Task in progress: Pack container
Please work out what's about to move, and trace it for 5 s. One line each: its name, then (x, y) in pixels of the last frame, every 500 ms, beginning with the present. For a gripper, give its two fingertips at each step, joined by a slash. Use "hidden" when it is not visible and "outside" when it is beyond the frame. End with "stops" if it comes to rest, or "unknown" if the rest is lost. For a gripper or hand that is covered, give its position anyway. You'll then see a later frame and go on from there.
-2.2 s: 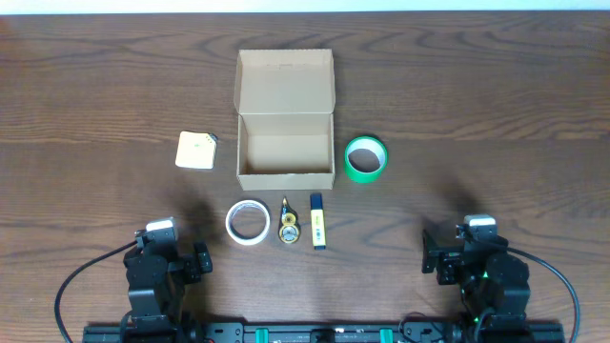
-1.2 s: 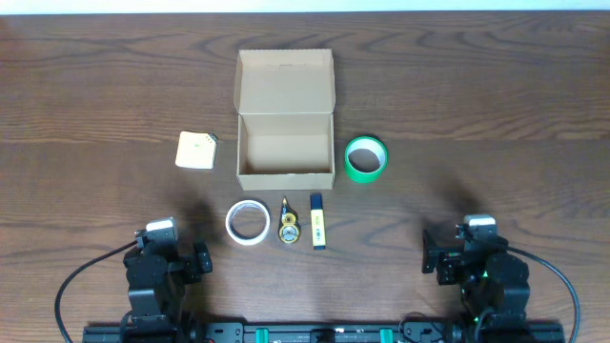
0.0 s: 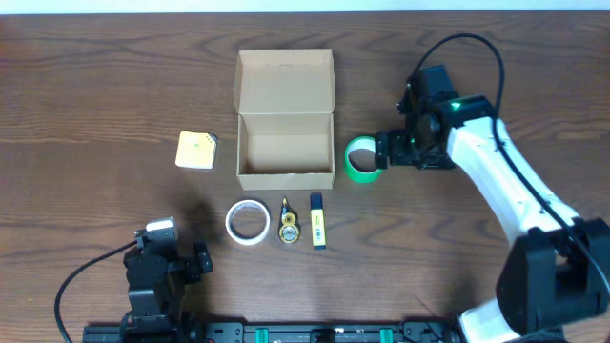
green tape roll: (365, 159) (368, 159) (370, 158) (369, 148) (339, 147) (308, 146) (303, 151) stops
robot's right gripper: (378, 158)/(423, 160) (373, 151)/(417, 154) (383, 161)/(397, 162) (392, 137)/(394, 137) (320, 102)/(321, 101) (313, 134)/(314, 133) (308, 141)/(319, 131) (294, 132)/(307, 119) (328, 157)/(380, 140) (332, 233)/(381, 230) (310, 236)/(354, 244)

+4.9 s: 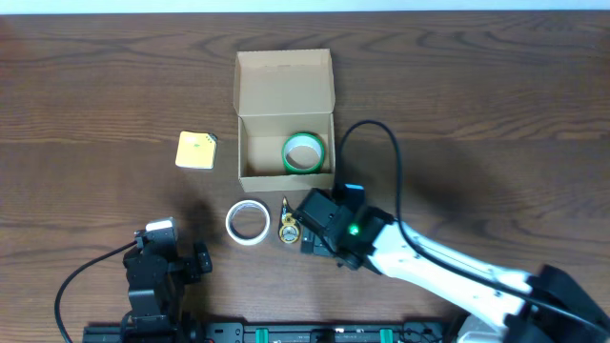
robot's right gripper: (312, 237)/(358, 243) (307, 235)/(346, 242) (322, 235)/(332, 236) (335, 257)/(343, 257) (310, 186)/(318, 184) (318, 160)/(326, 157) (297, 153)/(322, 143) (288, 141)/(338, 118) (385, 177)/(438, 165) (341, 214)/(384, 198) (297, 240)/(340, 231)

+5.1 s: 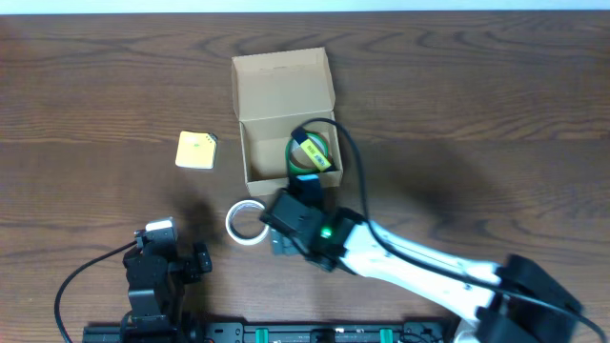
robot's right gripper: (280, 232)/(323, 226) (279, 226)/(324, 227) (277, 226)/(319, 230) (278, 228)/(312, 232) (284, 230)/(303, 232) (280, 243)/(300, 242) (261, 181)/(282, 175) (300, 142)/(320, 138) (294, 152)/(328, 144) (276, 127)/(321, 114) (313, 160)/(364, 132)

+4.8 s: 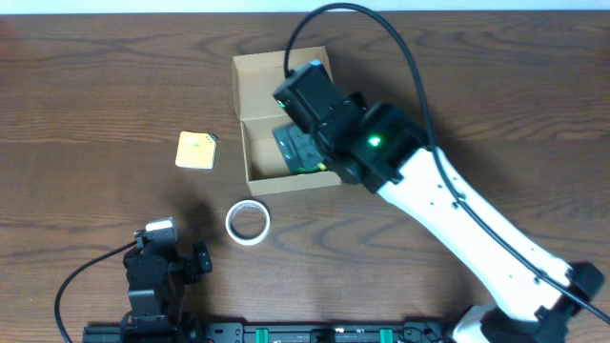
robot's left gripper: (149, 240)/(196, 232) (149, 240)/(196, 232) (149, 239)/(196, 232) (149, 240)/(196, 232) (149, 240)/(196, 232) (148, 237)/(195, 229) (143, 171)/(192, 161) (159, 122)/(205, 118) (172, 141)/(214, 141) (177, 155)/(217, 157) (177, 155)/(216, 159)
robot's right gripper: (289, 139)/(342, 116) (342, 146)/(399, 125) (407, 166)/(462, 160) (439, 216)/(490, 219) (429, 223)/(477, 225) stops

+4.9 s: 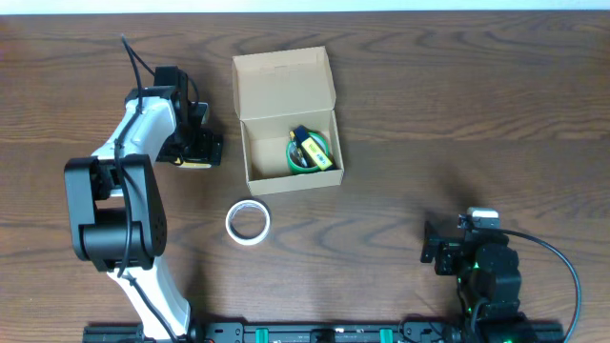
yellow notepad: (196, 151) (196, 152) (196, 152) (194, 138) (189, 103) (253, 102) (280, 129) (273, 151) stops
robot's left gripper: (178, 156)/(217, 160) (174, 146)/(214, 151) (174, 148)/(214, 155) (185, 143)/(209, 148) (170, 111)/(201, 117) (247, 104)/(278, 121) (266, 132)/(295, 145) (264, 139)/(303, 154) (258, 109)/(301, 125) (221, 192)/(269, 186) (210, 241)/(241, 209)

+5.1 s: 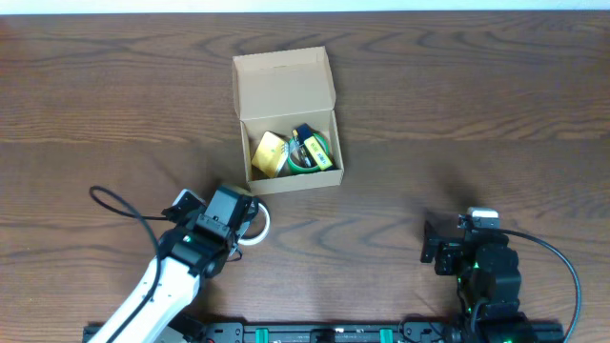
white tape roll: (248, 222) (249, 222) (251, 223) (251, 224) (258, 180) (267, 130) (270, 139) (269, 154) stops
robot's left gripper: (214, 241)/(241, 206) (231, 250)/(248, 210) (244, 249)/(247, 239) (240, 251)/(241, 250) (234, 184)/(235, 183) (237, 117)/(238, 117) (255, 143)/(256, 143) (250, 151)/(269, 148) (241, 121)/(286, 112) (218, 99)/(270, 88) (215, 109)/(267, 99)

